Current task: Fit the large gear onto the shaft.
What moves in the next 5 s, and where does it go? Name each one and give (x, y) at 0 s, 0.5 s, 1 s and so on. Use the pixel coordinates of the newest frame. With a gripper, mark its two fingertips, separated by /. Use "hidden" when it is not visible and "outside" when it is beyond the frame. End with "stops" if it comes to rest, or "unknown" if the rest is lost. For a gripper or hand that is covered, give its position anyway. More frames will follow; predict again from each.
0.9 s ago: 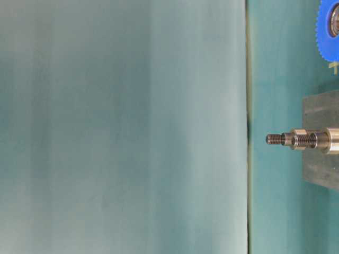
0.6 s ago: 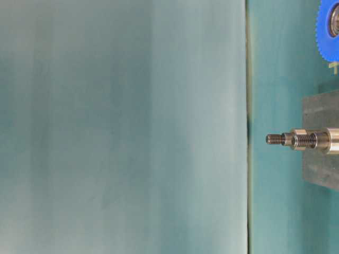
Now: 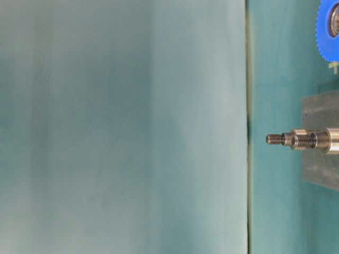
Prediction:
large blue gear: (338, 23) (338, 23) (338, 23) (338, 23) (338, 23) (338, 23) (338, 23) (328, 28) (272, 80) (261, 127) (260, 137)
black robot gripper: outside (261, 2)/(257, 0) (319, 22)/(316, 18) (328, 22)/(324, 18) (336, 19)/(333, 15) (338, 20)/(338, 14) (338, 21)/(338, 15) (329, 23)/(325, 17) (264, 79)/(260, 74) (254, 126)/(250, 119) (253, 137)/(249, 129)

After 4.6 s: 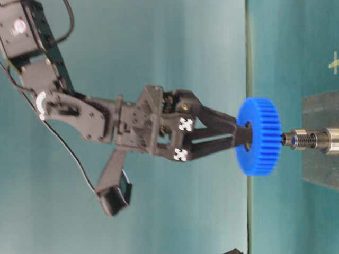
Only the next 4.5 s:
large blue gear: (258, 137) (261, 138) (263, 139) (266, 140) (272, 139) (278, 139) (283, 139) stops
black robot gripper: (252, 136)/(247, 129) (254, 137)/(250, 129) (256, 138)/(252, 130) (259, 138)/(255, 130) (266, 137)/(262, 128) (272, 136)/(268, 127) (272, 136)/(267, 127) (244, 145)/(238, 131) (260, 153)/(252, 139) (195, 148)/(193, 135)

